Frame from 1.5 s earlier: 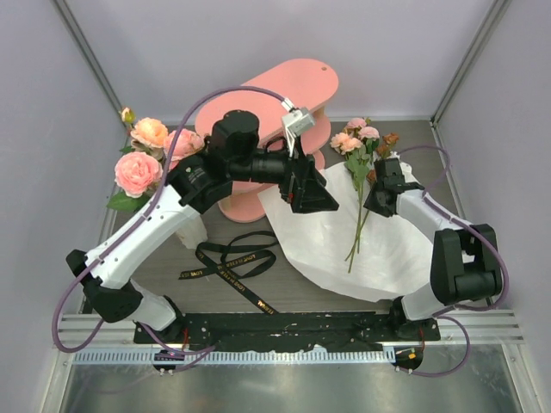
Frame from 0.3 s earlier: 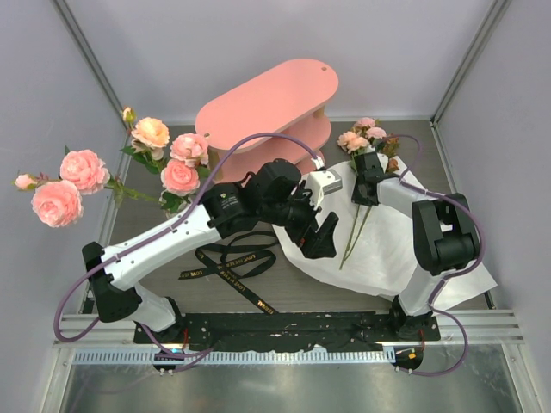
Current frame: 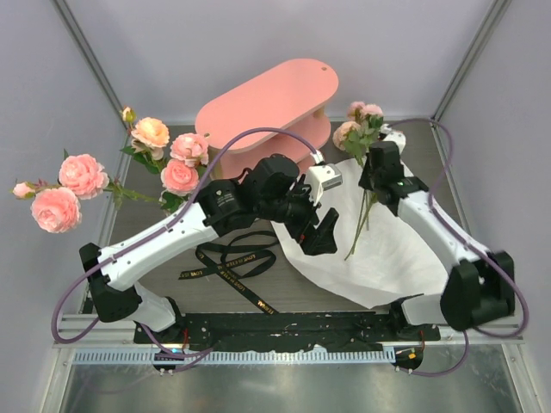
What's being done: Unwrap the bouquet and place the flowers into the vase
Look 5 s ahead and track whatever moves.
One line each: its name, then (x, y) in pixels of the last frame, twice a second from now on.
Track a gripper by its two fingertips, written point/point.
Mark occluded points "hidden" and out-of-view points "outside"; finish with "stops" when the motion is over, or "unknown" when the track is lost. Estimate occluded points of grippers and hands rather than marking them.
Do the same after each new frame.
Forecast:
pink peony stem: (366, 155) (366, 131) (367, 108) (349, 94) (293, 78) (225, 61) (147, 57) (48, 78) (57, 63) (74, 68) (114, 87)
peach rose stem: (355, 160) (354, 173) (353, 186) stops
robot's left gripper: (319, 224)/(336, 250) (325, 219)/(344, 245) (324, 183)/(343, 188) (358, 165)/(371, 164) (364, 155)/(367, 155) (338, 150)/(339, 150) (205, 123)/(206, 124) (117, 125)/(119, 125) (124, 120)/(126, 121) (138, 116)/(140, 116) (154, 138)/(156, 138)
robot's right gripper: (367, 177)/(368, 177) (370, 192)/(370, 192) (370, 178)/(370, 178) (363, 181)/(363, 180) (360, 183)/(361, 183) (380, 183)/(399, 183) (376, 184)/(394, 186) (372, 183)/(390, 186) stops

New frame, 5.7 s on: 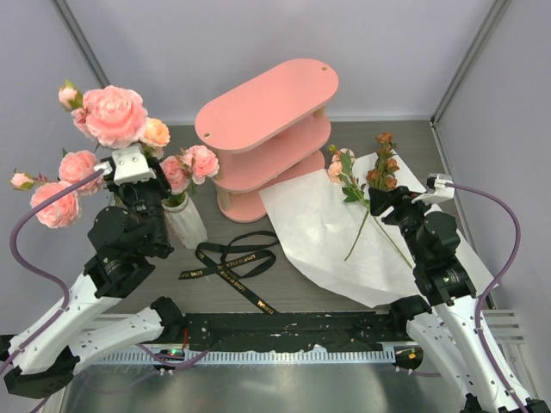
pink peony stem: (119, 127) (144, 149) (136, 158) (129, 166) stops
peach rose stem: (353, 187) (353, 187) (353, 187) (353, 187) (353, 187) (353, 187) (352, 187) (354, 187) (367, 173) (376, 118) (362, 120)
robot's left gripper: (133, 160)/(153, 155) (113, 165)/(158, 153) (86, 165)/(129, 161) (81, 117)/(124, 131) (264, 127)/(292, 159) (302, 201)/(319, 223) (306, 204)/(322, 225) (306, 206)/(322, 226) (306, 206)/(322, 226) (308, 204)/(325, 221) (332, 182)/(346, 189)
robot's right gripper: (371, 188)/(389, 191) (370, 188)/(387, 191) (366, 189)/(383, 193) (363, 191)/(380, 195) (360, 200)/(377, 206) (369, 208)/(380, 211) (363, 208)/(373, 210) (357, 210)/(364, 211) (362, 199)/(364, 199) (366, 160)/(368, 160) (352, 176)/(353, 175)

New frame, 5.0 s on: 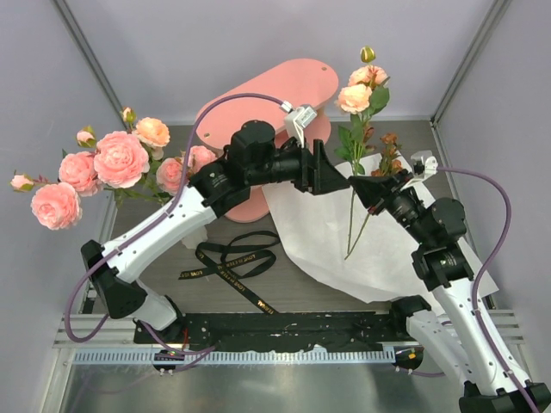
pink peony stem: (127, 168) (127, 168) (127, 168) (127, 168) (127, 168) (127, 168) (127, 168) (119, 169) (115, 170) (111, 171) (101, 174)
peach rose stem: (361, 120) (362, 120) (347, 119) (304, 116) (262, 112) (210, 115) (168, 125) (145, 120) (141, 125) (151, 139) (141, 148)
robot's left gripper: (336, 177)/(348, 182) (348, 156)/(358, 156) (353, 155)/(362, 155) (357, 152)/(358, 153) (287, 137)/(288, 138) (201, 165)/(202, 166) (174, 167)/(176, 168) (152, 154)/(154, 155) (160, 160)/(161, 160) (169, 171)/(171, 171) (159, 175)/(160, 175)
robot's right gripper: (352, 177)/(353, 176) (353, 180)/(355, 179) (353, 183)/(354, 182) (350, 184)/(360, 179) (373, 167)/(393, 168) (370, 172)/(390, 178) (369, 172)/(388, 178) (369, 172)/(388, 178) (370, 174)/(390, 180) (369, 177)/(389, 183) (369, 178)/(388, 185)

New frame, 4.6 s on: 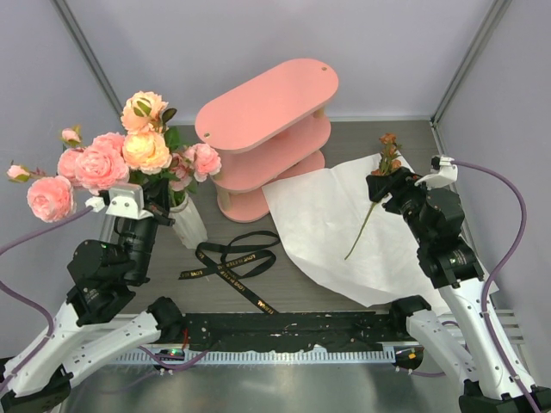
pink peony stem: (108, 171) (97, 175) (97, 176) (94, 175) (84, 170) (86, 175) stops
peach rose stem: (150, 142) (138, 150) (142, 153) (147, 160) (144, 163) stops
robot's left gripper: (166, 172)/(167, 172) (157, 176)/(159, 176) (161, 179)/(163, 179) (162, 185)/(165, 185) (129, 186)/(164, 183) (115, 177)/(148, 184) (170, 118)/(202, 145) (296, 164)/(319, 186) (307, 187)/(327, 209) (307, 189)/(327, 211) (302, 190)/(322, 213)
robot's right gripper: (369, 177)/(389, 183) (368, 179)/(388, 185) (367, 181)/(386, 188) (367, 182)/(386, 188) (366, 182)/(385, 188) (363, 183)/(381, 189) (351, 192)/(369, 199) (368, 196)/(385, 205) (374, 206)/(380, 209) (375, 205)/(379, 207) (369, 206)/(377, 209)

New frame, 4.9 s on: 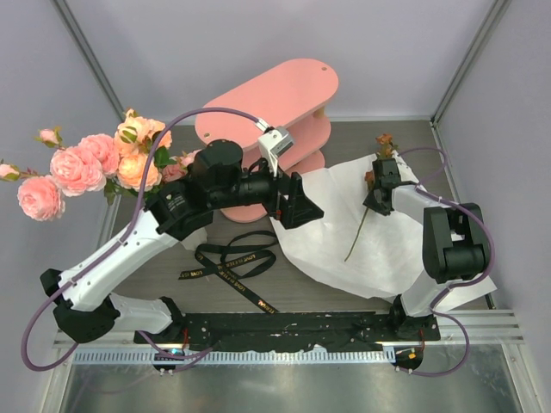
brown rose stem: (376, 176) (372, 176) (372, 175) (372, 168) (375, 115) (362, 104) (359, 108) (356, 110) (352, 112) (334, 112) (261, 122)
robot's left gripper: (302, 190)/(323, 212) (301, 193)/(322, 215) (299, 194)/(320, 216) (299, 195)/(320, 217) (301, 196)/(321, 217) (311, 187)/(333, 205) (332, 169)/(353, 180) (346, 162)/(358, 167) (351, 161)/(352, 161) (336, 159)/(337, 160) (253, 150)/(254, 151)
robot's right gripper: (370, 206)/(377, 210) (366, 204)/(375, 208) (361, 204)/(370, 208) (369, 196)/(369, 196) (374, 155)/(374, 155) (350, 170)/(350, 170) (349, 181)/(349, 181) (347, 186)/(347, 186) (345, 186)/(345, 186) (345, 184)/(355, 178) (348, 182)/(360, 180)

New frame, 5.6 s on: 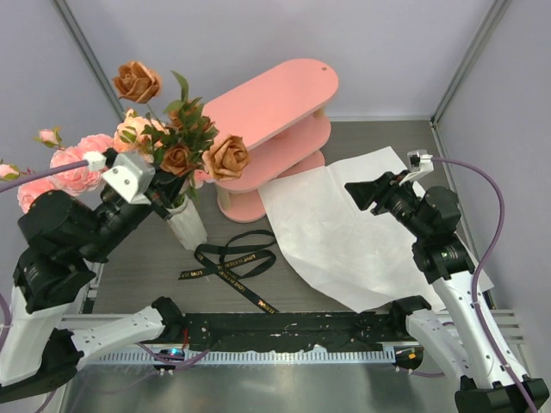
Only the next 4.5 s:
brown rose stem: (181, 132) (163, 156) (170, 156) (151, 154) (135, 151) (128, 149) (121, 148) (127, 147) (143, 148) (160, 154)
robot's left gripper: (196, 159)/(197, 160) (179, 172)/(181, 173) (181, 169)/(183, 170) (169, 164)/(171, 165) (159, 167)/(160, 168) (182, 175)/(183, 176) (153, 174)/(154, 175) (162, 162)/(163, 163) (165, 163)/(167, 163) (174, 168)/(176, 169)

